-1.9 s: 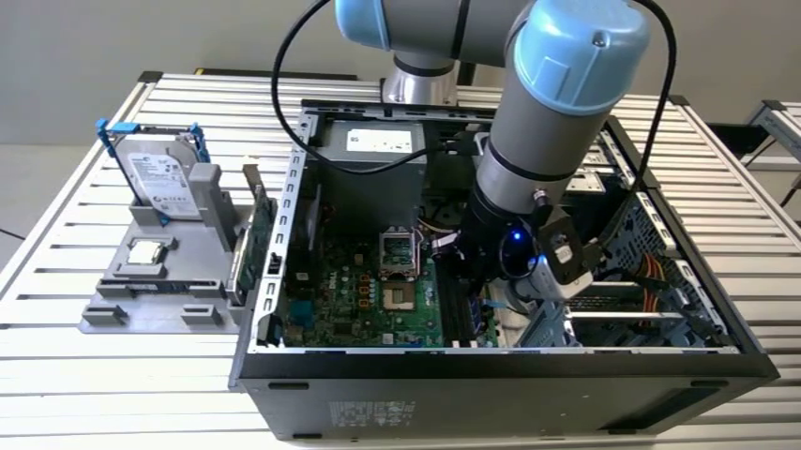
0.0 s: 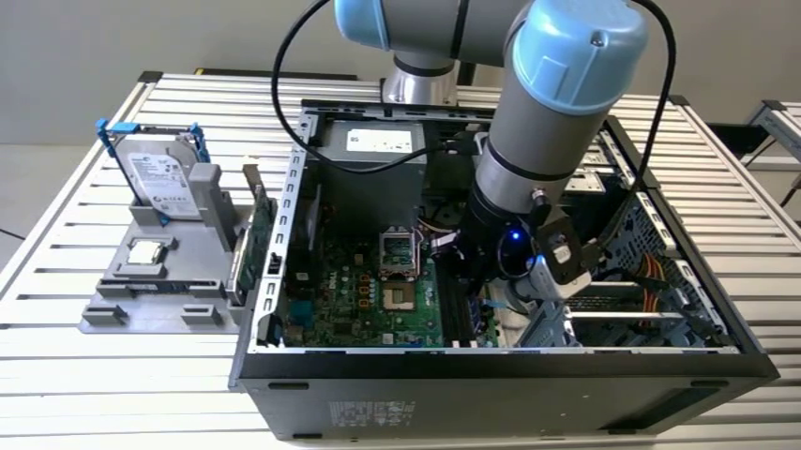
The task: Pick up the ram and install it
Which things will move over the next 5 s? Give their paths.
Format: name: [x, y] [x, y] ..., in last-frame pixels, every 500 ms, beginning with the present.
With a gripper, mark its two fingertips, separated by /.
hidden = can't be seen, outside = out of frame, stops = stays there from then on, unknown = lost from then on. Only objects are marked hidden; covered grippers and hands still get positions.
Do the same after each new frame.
gripper: [471, 289]/[471, 289] [471, 289]/[471, 289] [471, 289]/[471, 289] [470, 289]/[470, 289] [470, 289]/[470, 289] [469, 291]/[469, 291] [469, 291]/[469, 291] [469, 291]/[469, 291] [469, 292]/[469, 292] [469, 292]/[469, 292] [505, 288]/[437, 285]

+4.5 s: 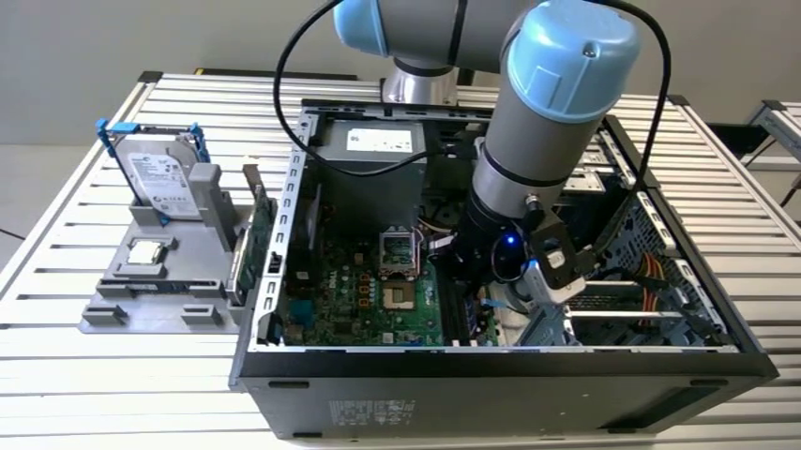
gripper: [469, 292]/[469, 292] [505, 288]/[437, 285] [507, 284]/[437, 281] [510, 276]/[440, 273] [512, 272]/[441, 269] [475, 275]/[475, 275] [475, 274]/[475, 274] stops

